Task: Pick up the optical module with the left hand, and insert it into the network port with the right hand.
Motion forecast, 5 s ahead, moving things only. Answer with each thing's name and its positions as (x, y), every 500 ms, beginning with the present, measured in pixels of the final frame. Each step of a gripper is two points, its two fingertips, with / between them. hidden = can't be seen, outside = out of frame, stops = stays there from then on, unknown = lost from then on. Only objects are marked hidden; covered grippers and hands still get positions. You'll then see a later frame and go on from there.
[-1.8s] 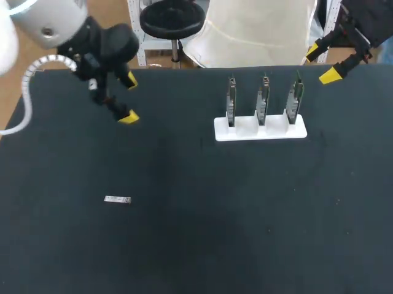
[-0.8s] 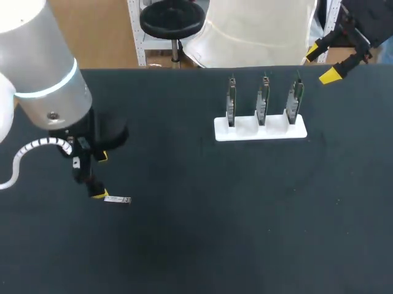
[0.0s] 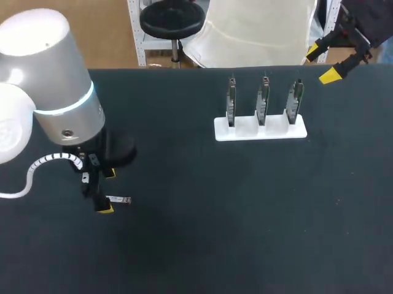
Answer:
small silver optical module: (118, 200) (118, 200) (118, 200) (118, 200) (119, 202) (125, 178) (141, 102) (179, 52) (220, 36) (257, 26) (279, 34)
robot's left gripper: (111, 177)/(109, 210) (111, 183)/(109, 214) (113, 188)/(110, 219) (112, 191)/(109, 222) (112, 202)/(111, 211) (118, 182)/(118, 187) (133, 111)/(134, 115) (172, 60)/(174, 64) (216, 37)/(218, 41) (256, 32)/(257, 35) (285, 41)/(286, 44)

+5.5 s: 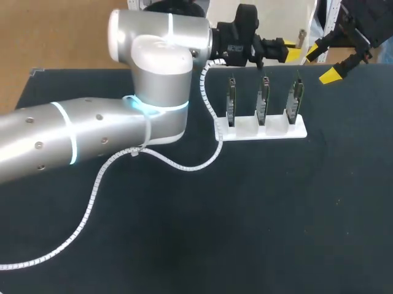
small silver optical module: (300, 42) (302, 48) (304, 54) (305, 58) stops
robot's left gripper: (297, 50)/(298, 53) (300, 59)/(301, 62) (302, 63)/(304, 66) (302, 67)/(303, 70) (302, 69)/(303, 71) (302, 69)/(303, 71) (302, 69)/(303, 71) (302, 69)/(303, 71) (302, 69)/(303, 71) (301, 68)/(303, 71) (300, 64)/(305, 75)
robot's right gripper: (320, 80)/(307, 60) (320, 80)/(307, 60) (320, 80)/(307, 60) (320, 80)/(307, 60) (320, 78)/(308, 58) (323, 66)/(312, 45) (321, 66)/(308, 45) (313, 66)/(300, 44) (309, 63)/(298, 45) (304, 56)/(302, 52) (304, 55)/(302, 52)

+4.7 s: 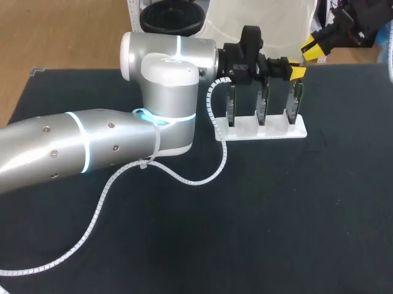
small silver optical module: (304, 60) (304, 60) (304, 61) (305, 61) (305, 61) (305, 61) (304, 63) (302, 67) stops
robot's left gripper: (301, 68)/(303, 71) (298, 63)/(306, 80) (291, 61)/(301, 81) (284, 67)/(295, 87) stops

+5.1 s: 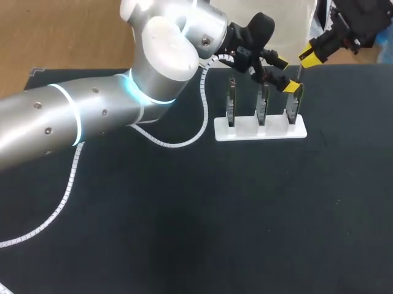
robot's right gripper: (302, 63)/(301, 60) (303, 64)/(302, 61) (303, 63)/(301, 60) (303, 64)/(301, 60) (302, 63)/(301, 60) (302, 62)/(301, 58) (303, 62)/(301, 59) (303, 66)/(301, 62) (302, 69)/(299, 62) (310, 73)/(300, 51) (323, 70)/(308, 49)

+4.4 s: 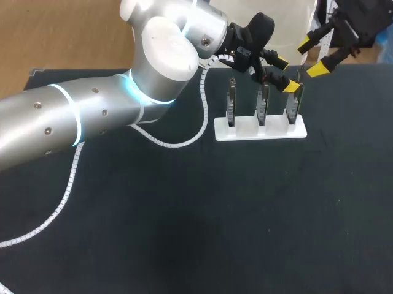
small silver optical module: (300, 76) (300, 76) (300, 76) (300, 76) (300, 76) (300, 76) (300, 77) (299, 80) (298, 83) stops
robot's right gripper: (308, 72)/(299, 53) (322, 72)/(307, 50) (316, 59)/(309, 48) (304, 56)/(304, 56) (300, 59)/(300, 59) (300, 60)/(300, 60) (299, 62)/(299, 62) (297, 66)/(297, 66) (296, 69)/(296, 69) (296, 73)/(296, 72) (297, 73)/(296, 73)

